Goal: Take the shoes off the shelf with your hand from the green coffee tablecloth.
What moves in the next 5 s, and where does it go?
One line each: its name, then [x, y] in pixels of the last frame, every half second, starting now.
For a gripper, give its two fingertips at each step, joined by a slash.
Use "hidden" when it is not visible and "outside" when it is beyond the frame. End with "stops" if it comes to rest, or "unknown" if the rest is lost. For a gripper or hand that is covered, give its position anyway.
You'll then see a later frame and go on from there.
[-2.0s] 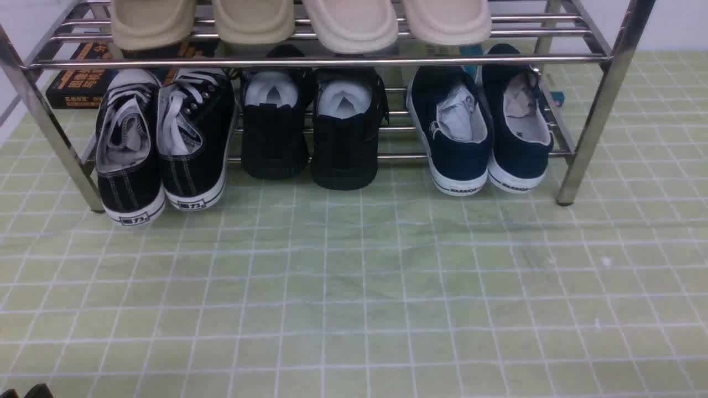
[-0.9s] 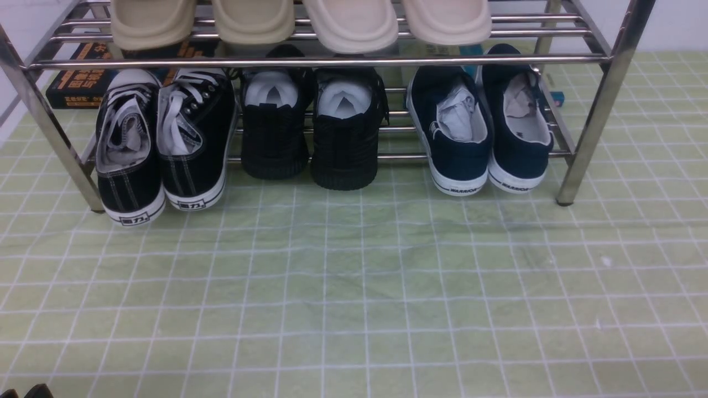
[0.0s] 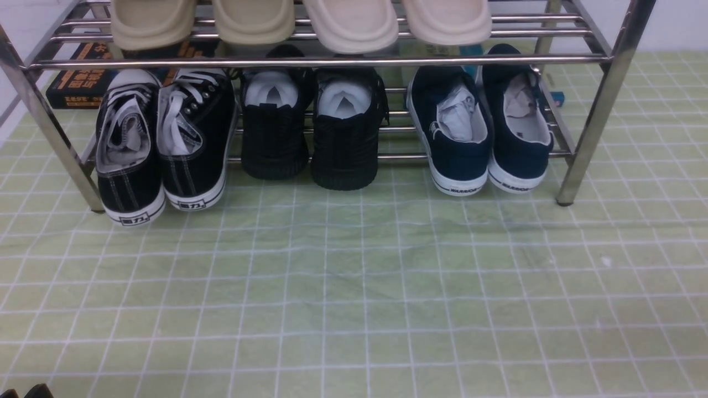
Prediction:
navy slip-on shoe: [450, 125] [450, 125] [450, 125] [450, 125] [451, 126] [457, 131] [473, 140] [477, 150] [483, 167] [484, 197] [453, 303]
navy slip-on shoe: [514, 119] [514, 119] [514, 119] [514, 119] [514, 119] [522, 127] [541, 145] [547, 156] [530, 155] stops
robot's right gripper: outside [707, 348]/outside [555, 227]/[570, 221] [433, 135]/[465, 123] [425, 135]/[456, 124] [443, 146]/[447, 144] [465, 143]/[470, 142] [470, 153]/[476, 152] [464, 171]/[469, 170] [473, 165]/[479, 164] [423, 310]/[430, 307]

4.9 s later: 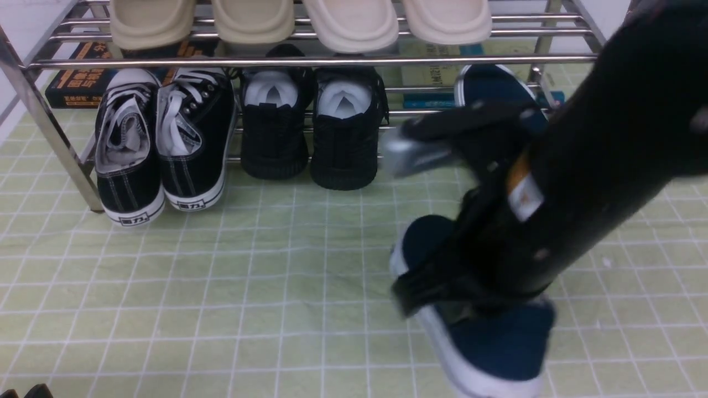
navy slip-on shoe: [472, 306] [374, 290] [373, 290] [414, 289] [388, 305] [379, 313] stops
navy slip-on shoe: [525, 155] [525, 155] [525, 155] [525, 155] [525, 155] [525, 155] [525, 155] [525, 155] [537, 166] [552, 181] [564, 190]
robot's right gripper: [462, 295]/[468, 292] [347, 298]/[353, 297] [347, 305]/[353, 303] [407, 301]/[414, 299] [355, 330]/[363, 327] [336, 340]/[369, 331] [471, 187]/[487, 179] [549, 193]/[555, 191] [507, 206]/[532, 190] [522, 203]/[525, 201] [553, 217]/[556, 216]

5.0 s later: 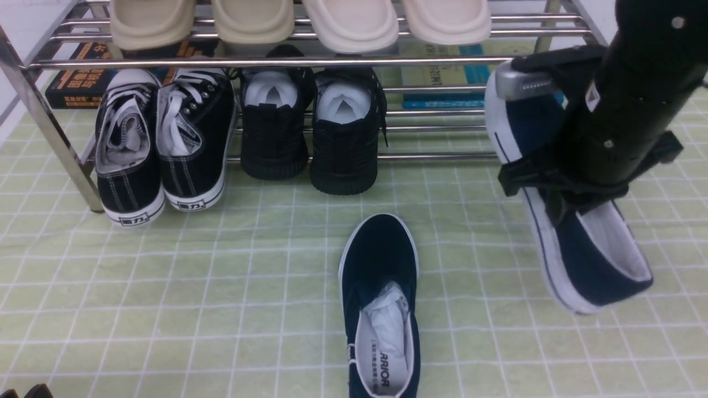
navy slip-on shoe: [564, 190] [528, 232] [491, 273] [468, 298] stops
robot's right gripper: [553, 217]/[556, 216] [492, 281]/[496, 281] [455, 317]/[459, 317] [441, 318]/[449, 318] [425, 267]/[456, 262] [564, 122]/[570, 120] outside [630, 301]/[631, 300] [629, 306]/[630, 305] outside outside

